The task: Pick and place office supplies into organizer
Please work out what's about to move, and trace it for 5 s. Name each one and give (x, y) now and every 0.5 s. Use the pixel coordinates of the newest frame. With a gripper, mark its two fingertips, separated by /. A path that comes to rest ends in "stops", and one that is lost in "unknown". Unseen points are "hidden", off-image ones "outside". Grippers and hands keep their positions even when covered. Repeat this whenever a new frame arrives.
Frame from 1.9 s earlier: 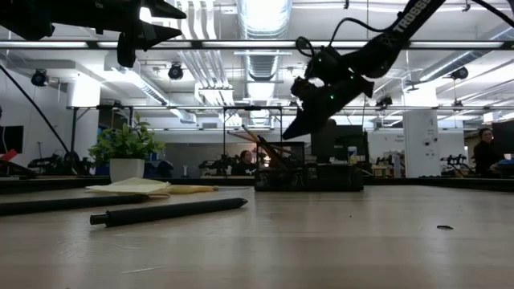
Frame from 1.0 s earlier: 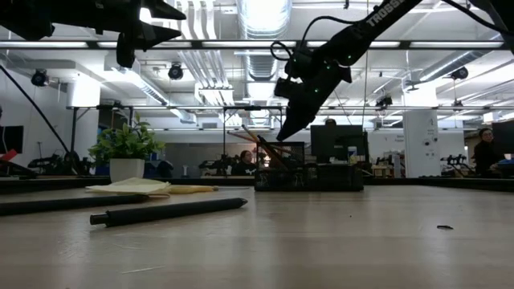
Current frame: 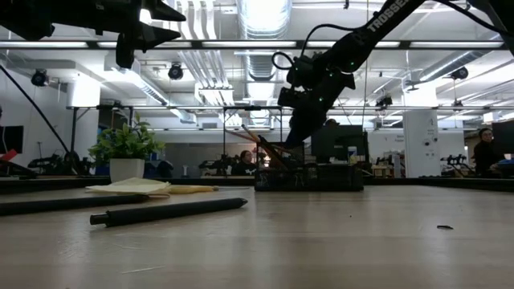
orange pencil: (259, 142) (259, 142) (259, 142) (259, 142) (259, 142) (259, 142) (259, 142) (260, 142) (261, 142) (259, 130) (256, 110)
robot's right gripper: (282, 151)/(282, 151) (281, 149)/(281, 149) (264, 127)/(264, 127) (246, 99)/(246, 99) (229, 109)/(230, 112) (224, 119)/(224, 123) (227, 133)/(227, 135) (227, 134)/(227, 135) (227, 134)/(227, 135) (224, 124)/(224, 125) (223, 94)/(223, 94)

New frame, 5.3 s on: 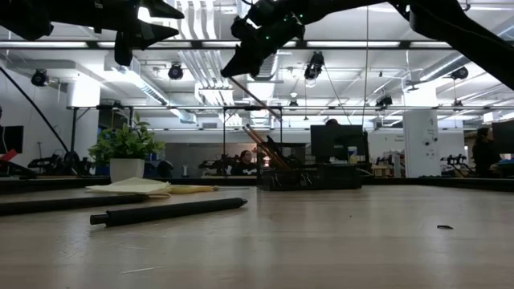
orange pencil: (255, 98) (254, 78) (253, 58) (259, 59) (266, 92) (274, 111) (277, 124) (273, 136) (271, 143) (270, 149) (270, 149)
robot's right gripper: (222, 74)/(222, 74) (222, 52)/(222, 52) (228, 18)/(228, 19) (239, 23)/(239, 23) (247, 53)/(247, 53) (258, 74)/(258, 74) (260, 88)/(260, 88) (254, 100)/(254, 100) (255, 108)/(255, 109) (256, 111)/(257, 112) (267, 69)/(267, 72)

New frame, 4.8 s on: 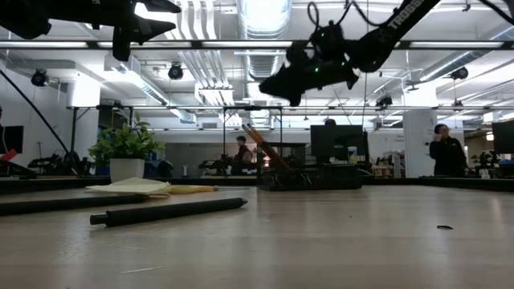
robot's left gripper: (174, 18)/(178, 4) (174, 18)/(178, 4) (175, 19)/(179, 5) (176, 21)/(180, 7) (178, 23)/(182, 9) (181, 18)/(184, 4) outside outside (206, 2)/outside outside (128, 64)/(147, 41)
robot's right gripper: (257, 88)/(258, 91) (295, 50)/(295, 53) (329, 49)/(329, 52) (345, 65)/(345, 68) (357, 49)/(356, 53) (368, 45)/(367, 49) (367, 45)/(367, 49) (367, 48)/(366, 52) stops

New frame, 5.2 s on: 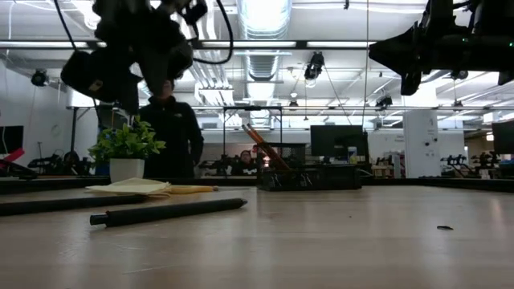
black pen: (69, 204) (69, 204) (69, 204) (69, 204) (69, 204) (69, 204) (69, 204) (68, 204) (65, 201) (52, 185) (44, 161)
robot's left gripper: (133, 92)/(153, 73) (96, 145)/(117, 136) (91, 165)/(110, 160) (97, 171)/(116, 166) (107, 181)/(126, 175) (99, 191)/(118, 186) (88, 217)/(108, 216) (88, 219)/(92, 219) (87, 204)/(88, 204) (78, 175)/(78, 174) (29, 149)/(29, 148)

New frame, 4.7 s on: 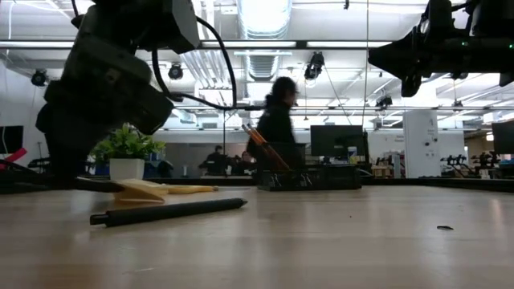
black pen: (45, 181) (43, 147) (63, 107) (121, 78) (214, 75) (284, 75) (295, 79) (289, 79) (292, 104) (292, 123) (291, 131)
yellow sticky notes: (126, 189) (120, 179) (114, 187) (111, 199) stops
robot's left gripper: (61, 169)/(62, 169) (27, 130)/(27, 129) (61, 83)/(61, 80) (171, 46)/(171, 43) (249, 50)/(249, 49) (295, 49)/(295, 48) (296, 56)/(297, 55) (288, 59)/(288, 58) (290, 88)/(291, 88) (292, 103)/(292, 103) (292, 113)/(293, 113)

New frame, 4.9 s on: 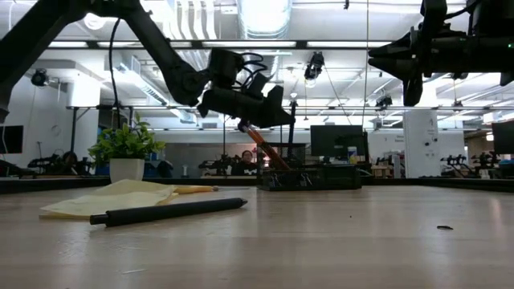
black pen: (292, 131) (290, 132) (284, 158) stops
robot's left gripper: (292, 113)/(293, 112) (290, 114)/(292, 113) (289, 111)/(293, 109) (288, 85)/(292, 82) (288, 32)/(291, 26) outside outside outside (264, 8)/outside (255, 35)/(271, 11) (234, 92)/(268, 58)
robot's right gripper: (366, 56)/(365, 60) (366, 56)/(365, 60) (366, 56)/(365, 60) (366, 56)/(365, 60) (366, 56)/(365, 61) (366, 57)/(365, 61) (366, 57)/(365, 61) (365, 58)/(365, 62) (365, 58)/(365, 63) (365, 64)/(365, 68) (365, 69)/(364, 73)

